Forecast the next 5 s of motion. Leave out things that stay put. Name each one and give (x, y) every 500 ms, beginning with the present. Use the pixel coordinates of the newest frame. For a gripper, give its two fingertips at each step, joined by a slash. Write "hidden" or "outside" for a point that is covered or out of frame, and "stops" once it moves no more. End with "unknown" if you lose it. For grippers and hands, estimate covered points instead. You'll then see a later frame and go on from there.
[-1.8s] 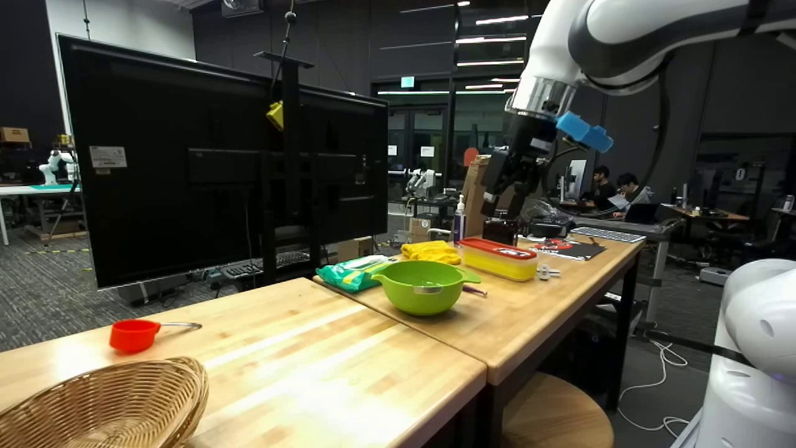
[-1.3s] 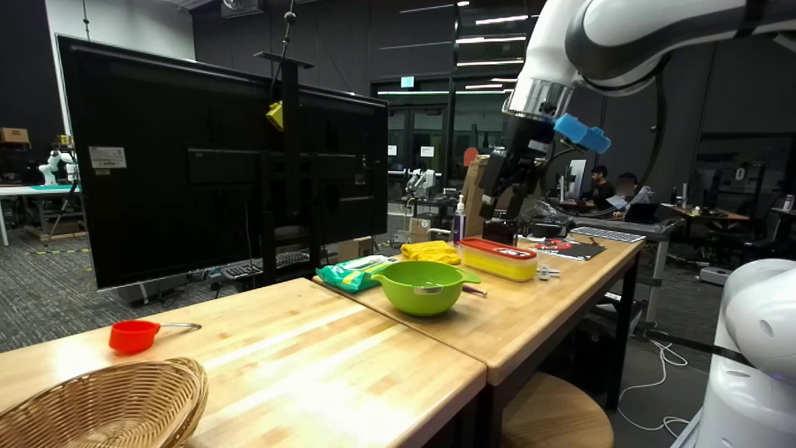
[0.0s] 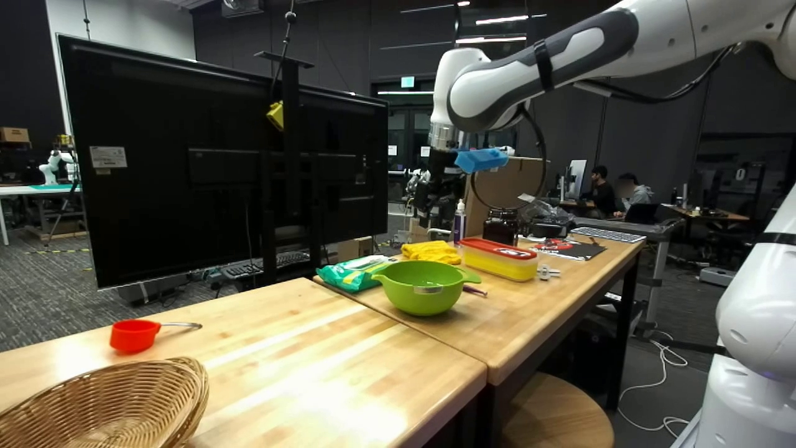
gripper: (447, 218)/(424, 226) (472, 223)/(449, 232) (493, 221)/(471, 232) (494, 223)/(474, 234) (506, 224)/(487, 240) (501, 234)/(482, 251) (488, 238)/(471, 256) (489, 238)/(472, 256) (488, 233)/(474, 253) (481, 234)/(467, 254) (478, 234)/(466, 255)

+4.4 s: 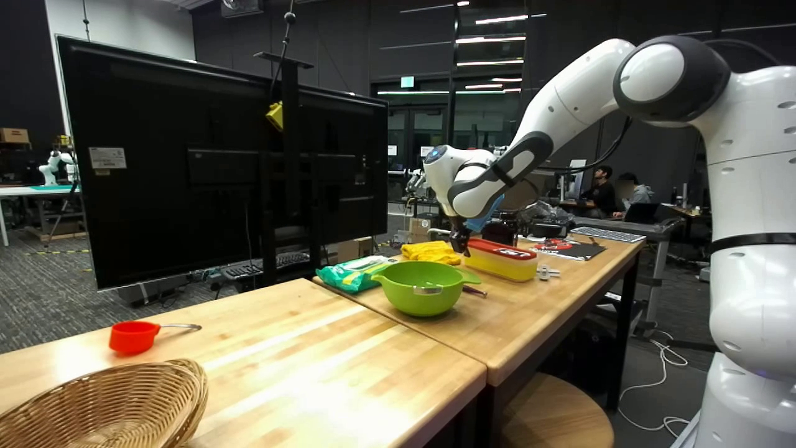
red container lid: (497, 249) (497, 249) (497, 249) (497, 249) (497, 248) (500, 247) (503, 243) (500, 239) (496, 235) (494, 227) (487, 224)
gripper: (482, 234)/(468, 254) (478, 234)/(466, 255) (479, 236)/(467, 256) (479, 231)/(467, 251) (478, 225)/(466, 245) (477, 229)/(469, 243) (474, 235)/(472, 239) (477, 229)/(475, 232) (479, 216)/(477, 219) (476, 206)/(474, 210) (468, 203)/(466, 206)

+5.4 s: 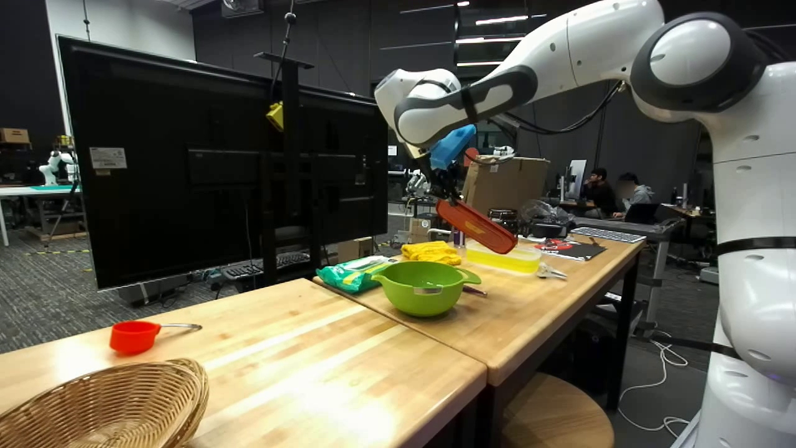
red container lid: (476, 227) (475, 223) (466, 219) (458, 212) (435, 210) (413, 222) (404, 238) (394, 251) (376, 281) (353, 334) (348, 346)
gripper: (457, 201)/(455, 204) (458, 192)/(455, 195) (454, 188)/(451, 190) (450, 177)/(448, 177) (446, 173)/(445, 171) (427, 186)/(425, 182) (419, 201)/(417, 197) (406, 203)/(405, 199) (391, 228)/(390, 224) (383, 247)/(381, 243) (382, 250)/(380, 245)

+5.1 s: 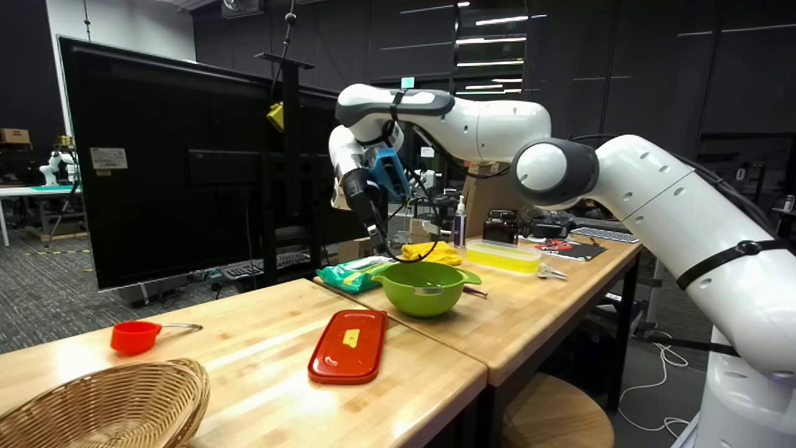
gripper: (383, 249)/(380, 244) (382, 242)/(371, 230) (383, 230)/(368, 224) (396, 214)/(380, 215) (406, 202)/(389, 204) (405, 203)/(388, 205) (414, 200)/(394, 202) (437, 196)/(415, 198) (471, 203)/(448, 204) stops

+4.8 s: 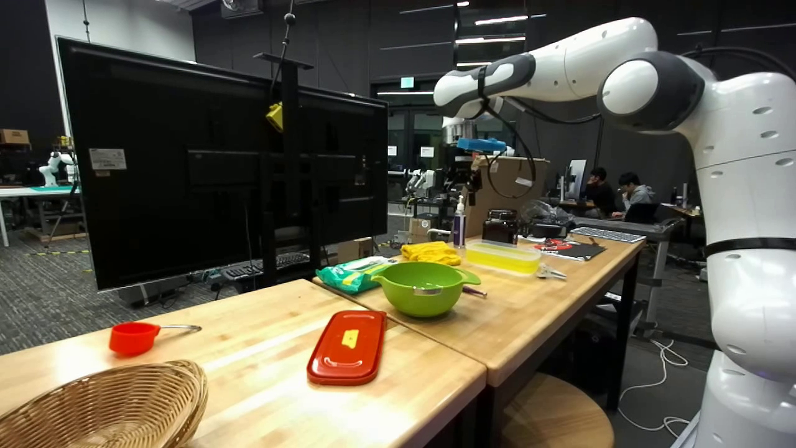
gripper: (471, 205)/(448, 207) (471, 205)/(448, 207) (465, 213)/(442, 215) (464, 230)/(440, 232) (465, 232)/(440, 235) (465, 232)/(440, 235) (467, 234)/(443, 237) stops

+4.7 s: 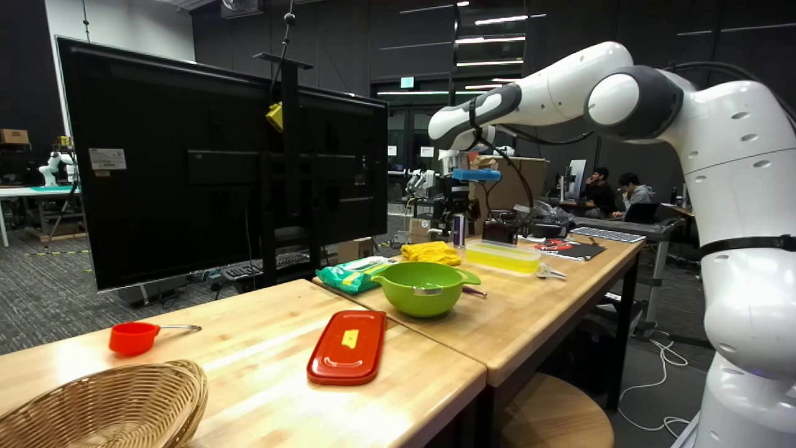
gripper: (471, 234)/(447, 236) (471, 234)/(447, 236) (471, 234)/(447, 236) (471, 234)/(447, 236) (471, 234)/(447, 236) (471, 234)/(447, 236) (471, 234)/(447, 236) (470, 235)/(447, 238) (470, 235)/(447, 237) (481, 232)/(458, 234) (491, 227)/(468, 228)

